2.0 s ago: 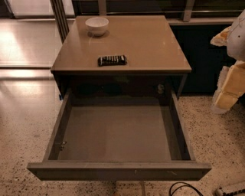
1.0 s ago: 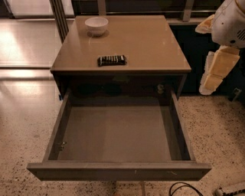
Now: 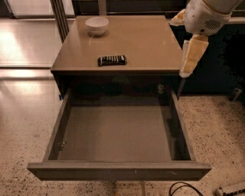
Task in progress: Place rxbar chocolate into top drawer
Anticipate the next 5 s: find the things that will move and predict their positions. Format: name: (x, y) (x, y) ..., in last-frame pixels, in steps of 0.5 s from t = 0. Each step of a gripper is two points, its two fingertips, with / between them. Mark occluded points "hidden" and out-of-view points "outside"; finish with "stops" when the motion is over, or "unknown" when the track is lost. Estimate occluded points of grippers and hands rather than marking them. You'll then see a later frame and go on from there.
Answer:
robot gripper: (170, 23)/(184, 75) (152, 25)/(168, 71) (133, 26)/(152, 68) (120, 26)/(140, 64) (119, 23)/(139, 62) (110, 24)/(129, 61) (100, 27)/(120, 61) (106, 32)/(122, 64) (111, 36)/(123, 67) (114, 40)/(124, 70) (114, 42)/(124, 72)

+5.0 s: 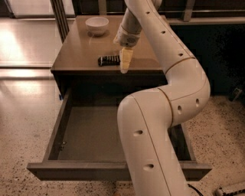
black chocolate rxbar: (112, 60) (112, 60) (111, 62) (112, 64) (113, 64) (111, 62) (108, 56) (108, 52) (109, 50) (109, 49) (108, 54)
robot gripper: (114, 42)/(124, 72) (115, 50)/(122, 71) (116, 58)/(121, 70) (117, 61)/(121, 70) (117, 61)/(121, 70) (116, 58)/(121, 68) (113, 50)/(118, 60) (112, 46)/(118, 57) (113, 42)/(120, 55) (114, 40)/(122, 55) (113, 44)/(123, 60)

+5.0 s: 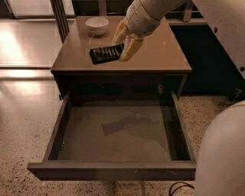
black chocolate rxbar: (108, 54) (107, 68) (108, 70) (112, 81) (114, 93) (117, 99) (119, 105) (121, 110) (123, 120) (125, 128) (125, 129)
robot gripper: (113, 44)/(123, 60) (112, 58)/(122, 75) (113, 60)/(122, 77) (117, 72)/(126, 88) (119, 83)/(129, 98) (122, 90)/(131, 104) (124, 97)/(132, 109) (125, 102)/(132, 114) (128, 112)/(134, 124) (130, 119)/(134, 132) (130, 120)/(134, 133)

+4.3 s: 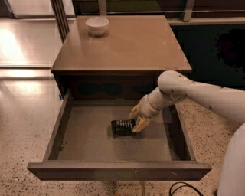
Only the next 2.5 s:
robot gripper: (130, 118)/(134, 131) (130, 119)/(134, 133) (130, 121)/(134, 134) (130, 121)/(134, 135) (130, 120)/(134, 134) (129, 109)/(139, 142)

